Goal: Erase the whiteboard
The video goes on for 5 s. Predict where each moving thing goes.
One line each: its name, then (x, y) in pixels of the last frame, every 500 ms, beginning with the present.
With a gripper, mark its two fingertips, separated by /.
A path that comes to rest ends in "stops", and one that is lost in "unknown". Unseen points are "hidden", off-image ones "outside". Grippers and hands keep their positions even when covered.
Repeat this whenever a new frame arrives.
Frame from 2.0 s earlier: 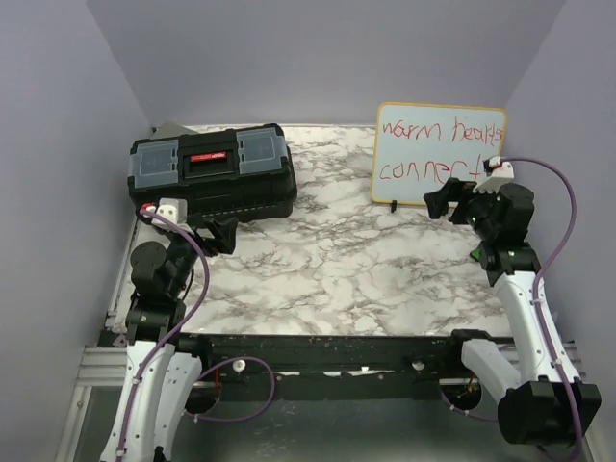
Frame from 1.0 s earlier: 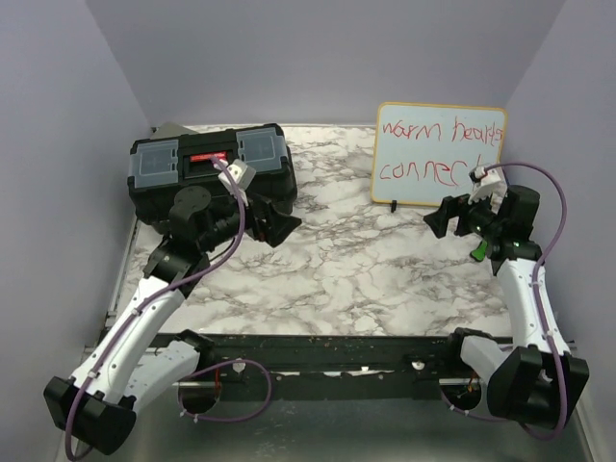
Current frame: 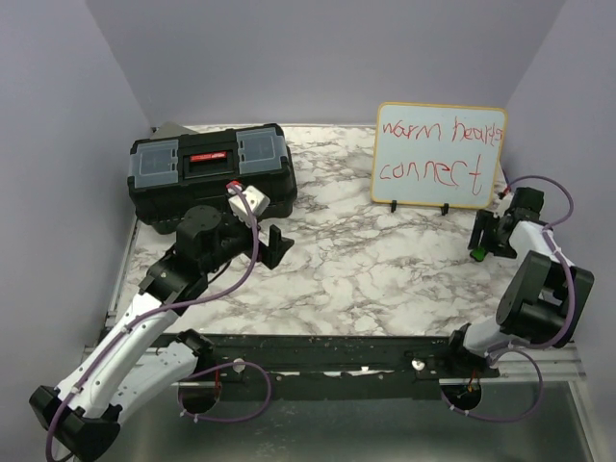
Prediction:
green and black eraser: (479, 251) hidden hidden (473, 253) (473, 254) (473, 254) (474, 253) (461, 237) (453, 246) (445, 250) (445, 248)
robot's left gripper: (267, 218)/(294, 239) (264, 218)/(292, 241) (263, 217)/(291, 240) (262, 217)/(290, 240) (262, 217)/(290, 240) (262, 217)/(290, 240) (262, 217)/(290, 240) (285, 221)/(308, 246) (296, 228)/(316, 247) (294, 238)/(314, 255) (293, 242)/(314, 258)
robot's right gripper: (471, 247)/(494, 253) (481, 242)/(493, 246) (476, 243)/(491, 248) (468, 240)/(483, 243) (463, 248)/(484, 251) (467, 254)/(480, 256) (472, 252)/(474, 252) (459, 235)/(461, 235) (451, 245)/(453, 245) (441, 250)/(447, 249) (440, 249)/(449, 248)

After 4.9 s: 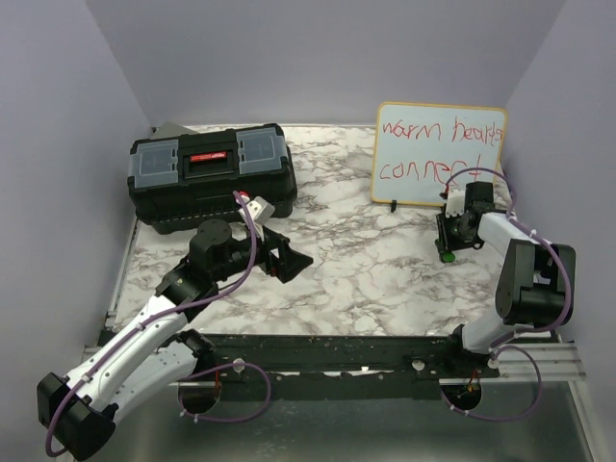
green and black eraser: (446, 250) (444, 241) (442, 235) (442, 232) (441, 229) (441, 228) (442, 227) stops
robot's left gripper: (293, 242)/(313, 259) (302, 238)/(321, 253) (347, 182)/(365, 192) (361, 151)/(380, 159) (362, 133)/(380, 137) (366, 135)/(382, 133) (370, 135)/(385, 129) (374, 142)/(386, 134) (380, 147)/(388, 141) (383, 146)/(389, 142) (385, 148)/(390, 145)
robot's right gripper: (440, 249)/(449, 248) (441, 248)/(446, 247) (440, 230)/(444, 228) (438, 227)/(443, 226) (437, 227)/(442, 226) (438, 227)/(442, 226) (440, 226)/(444, 225) stops

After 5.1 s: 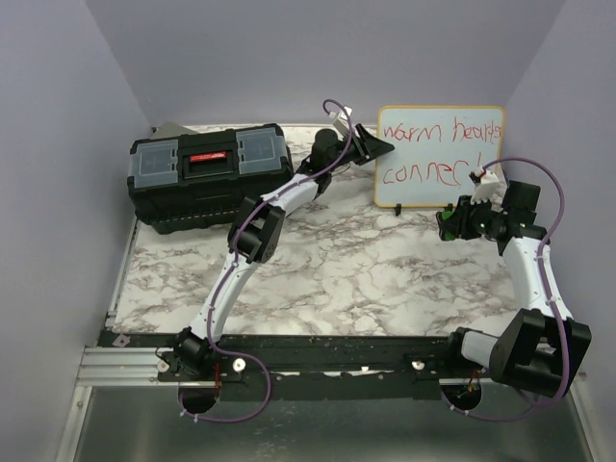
yellow-framed whiteboard: (439, 156) (440, 157) (436, 157) (434, 163) (439, 150) (445, 141) (420, 157) (406, 167) (379, 210) (370, 236) (371, 238)
green and black eraser: (447, 225) (448, 225) (449, 224) (449, 224) (449, 223) (448, 219) (440, 221) (438, 223) (435, 229) (375, 234) (338, 225)
robot's left gripper: (385, 149)/(390, 146) (389, 152)/(391, 150) (390, 159)/(390, 159) (391, 159)/(391, 159) (397, 141)/(397, 141) (401, 127)/(401, 127) (378, 145)/(378, 145) (379, 135)/(379, 135) (340, 195)/(340, 195) (329, 234)/(329, 234) (331, 235)/(331, 235)
robot's right gripper: (443, 224)/(447, 223) (444, 224)/(449, 223) (445, 223)/(449, 222) (446, 223)/(450, 222) (446, 221)/(450, 221) (445, 217)/(449, 216) (438, 219)/(441, 217) (436, 222)/(439, 220) (432, 229)/(435, 226) (373, 236)/(375, 231) (339, 228)/(341, 222)

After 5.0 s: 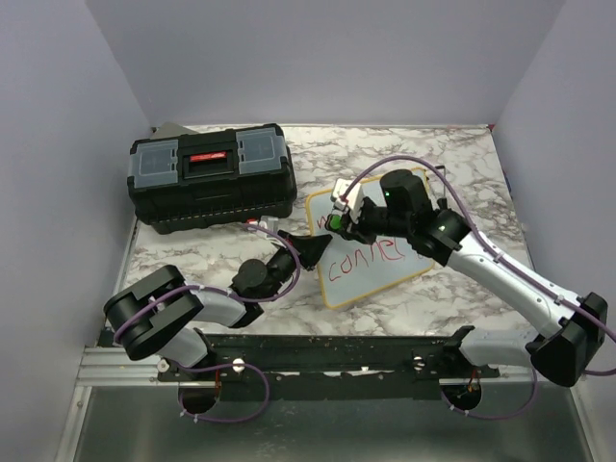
green and black eraser: (336, 224) hidden hidden hidden hidden hidden hidden hidden (340, 211) (334, 222) (343, 211)
robot's right gripper: (337, 229)/(339, 223) (333, 227)/(335, 221) (329, 224)/(330, 218) (329, 226)/(331, 220) (333, 216)/(334, 211) (331, 228)/(332, 222) (331, 231)/(332, 225) (333, 223)/(334, 217) (335, 215)/(337, 210) (336, 224)/(337, 218) (343, 214)/(346, 209)

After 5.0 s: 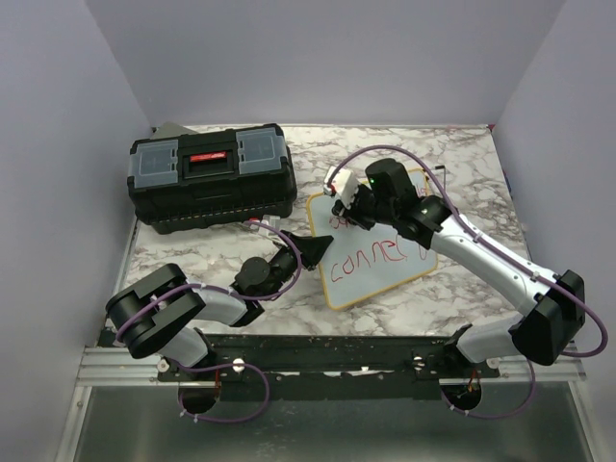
green and black eraser: (343, 211) (339, 214) (338, 223) (341, 225) (342, 228) (343, 229) (342, 229) (340, 226) (350, 233) (339, 227) (340, 231)
robot's right gripper: (344, 214)/(346, 209) (342, 215)/(344, 210) (341, 225)/(343, 220) (344, 227)/(345, 222) (344, 231)/(346, 226) (346, 228)/(348, 223) (346, 229)/(348, 224) (341, 228)/(342, 223) (355, 231)/(357, 226) (342, 224)/(344, 219) (353, 230)/(354, 225)

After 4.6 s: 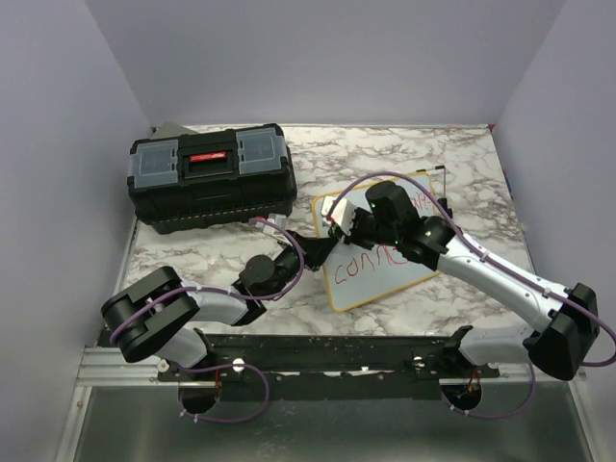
green and black eraser: (339, 232) (341, 231) (340, 227) (342, 227) (347, 231) (349, 232) (346, 221) (357, 211) (355, 223) stops
robot's right gripper: (341, 233)/(343, 228) (345, 220)/(347, 215) (352, 241)/(353, 236) (342, 228)/(344, 223) (342, 221)/(344, 216) (357, 227)/(359, 222) (349, 234)/(350, 229) (356, 209)/(359, 205) (355, 233)/(357, 228) (349, 223)/(351, 218) (362, 213)/(365, 209)

